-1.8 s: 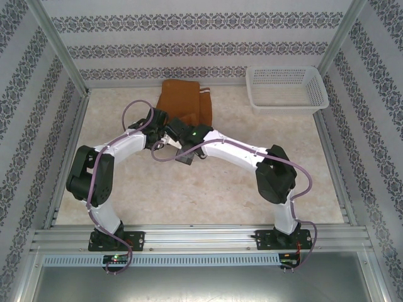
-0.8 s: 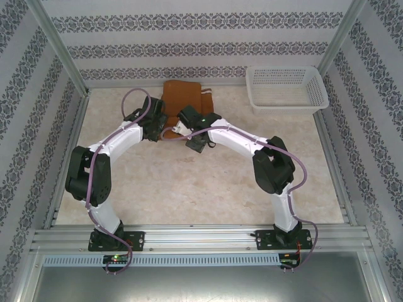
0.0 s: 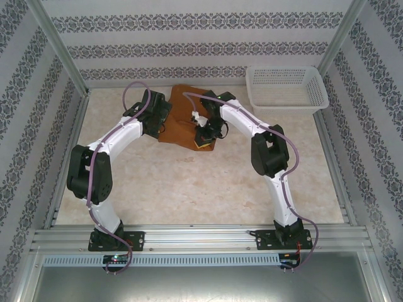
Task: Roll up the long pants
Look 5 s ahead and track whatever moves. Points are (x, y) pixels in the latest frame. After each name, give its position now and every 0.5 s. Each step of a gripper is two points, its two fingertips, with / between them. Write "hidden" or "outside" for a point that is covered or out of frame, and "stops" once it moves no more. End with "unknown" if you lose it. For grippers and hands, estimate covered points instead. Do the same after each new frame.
brown long pants: (190, 118) (192, 117) (193, 116) (194, 115) (193, 115) (192, 114) (192, 113) (194, 114) (195, 116) (196, 118) (198, 118)
robot's left gripper: (158, 129)/(167, 109) (168, 126)/(178, 107) (186, 122)/(195, 109) (186, 123)/(186, 122) (185, 123)/(185, 122) (186, 123)/(186, 123) (186, 124)/(189, 119) (172, 95)/(180, 76) (162, 114)/(171, 96) (179, 113)/(189, 95) (181, 125)/(194, 109)
robot's right gripper: (199, 147)/(200, 147) (201, 138)/(202, 138) (199, 140)/(200, 141) (200, 145)/(212, 148) (185, 151)/(197, 135) (191, 148)/(197, 129) (193, 138)/(193, 137) (196, 137)/(197, 134) (195, 133)/(196, 132) (196, 137)/(197, 137) (198, 137)/(200, 137)

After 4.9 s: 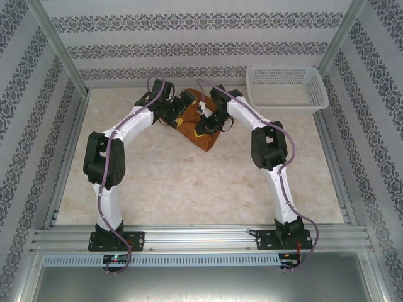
brown long pants: (198, 118) (199, 118) (200, 118) (200, 119) (196, 120) (195, 119) (196, 116) (199, 118) (202, 122) (207, 124) (211, 122)
robot's left gripper: (183, 120)/(195, 103) (177, 131)/(191, 116) (183, 122)/(193, 114) (177, 121)/(179, 120) (172, 126)/(175, 125) (172, 128)/(175, 127) (168, 123)/(185, 111) (176, 118)/(192, 105) (184, 124)/(199, 112) (195, 125)/(198, 123) (199, 123)/(201, 122)
robot's right gripper: (198, 136)/(200, 136) (199, 137)/(200, 138) (200, 136)/(201, 137) (199, 139)/(212, 136) (186, 154)/(198, 137) (194, 145)/(198, 132) (199, 138)/(202, 135) (196, 134)/(200, 133) (198, 142)/(201, 142) (201, 145)/(206, 145) (196, 149)/(213, 136)

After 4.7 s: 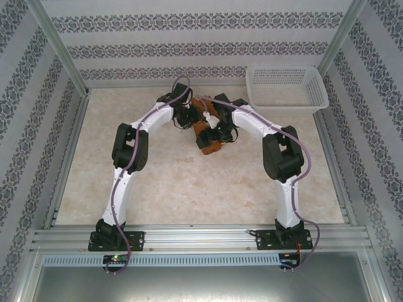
brown long pants: (210, 124) (212, 120) (213, 120) (207, 118) (209, 120) (220, 114) (232, 94) (245, 74) (258, 61) (274, 72) (287, 81)
robot's left gripper: (198, 124)/(200, 122) (200, 123)/(202, 121) (200, 124)/(203, 122) (194, 121)/(196, 119) (194, 111)/(208, 98) (165, 97)/(177, 80) (166, 111)/(178, 95) (166, 111)/(178, 95) (165, 110)/(177, 94) (162, 109)/(173, 93) (159, 115)/(171, 99)
robot's right gripper: (201, 148)/(216, 145) (189, 148)/(203, 130) (209, 140)/(215, 122) (204, 134)/(204, 132) (202, 131)/(205, 128) (216, 123)/(220, 123) (210, 100)/(212, 102) (223, 62)/(225, 66) (266, 55)/(268, 59) (280, 76)/(283, 80) (276, 74)/(279, 77)

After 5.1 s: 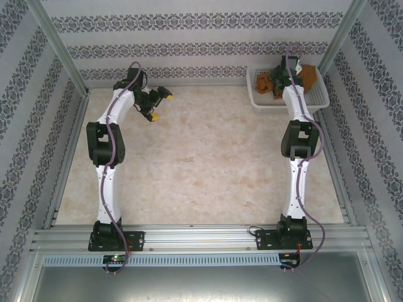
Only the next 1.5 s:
brown long pants: (287, 81) (288, 87) stops
robot's left gripper: (159, 116)/(170, 100) (157, 123)/(170, 109) (128, 110)/(149, 105) (111, 147)/(133, 144)
robot's right gripper: (276, 75)/(278, 78) (275, 86)/(286, 102) (277, 84)/(300, 92) (263, 141)/(285, 142)

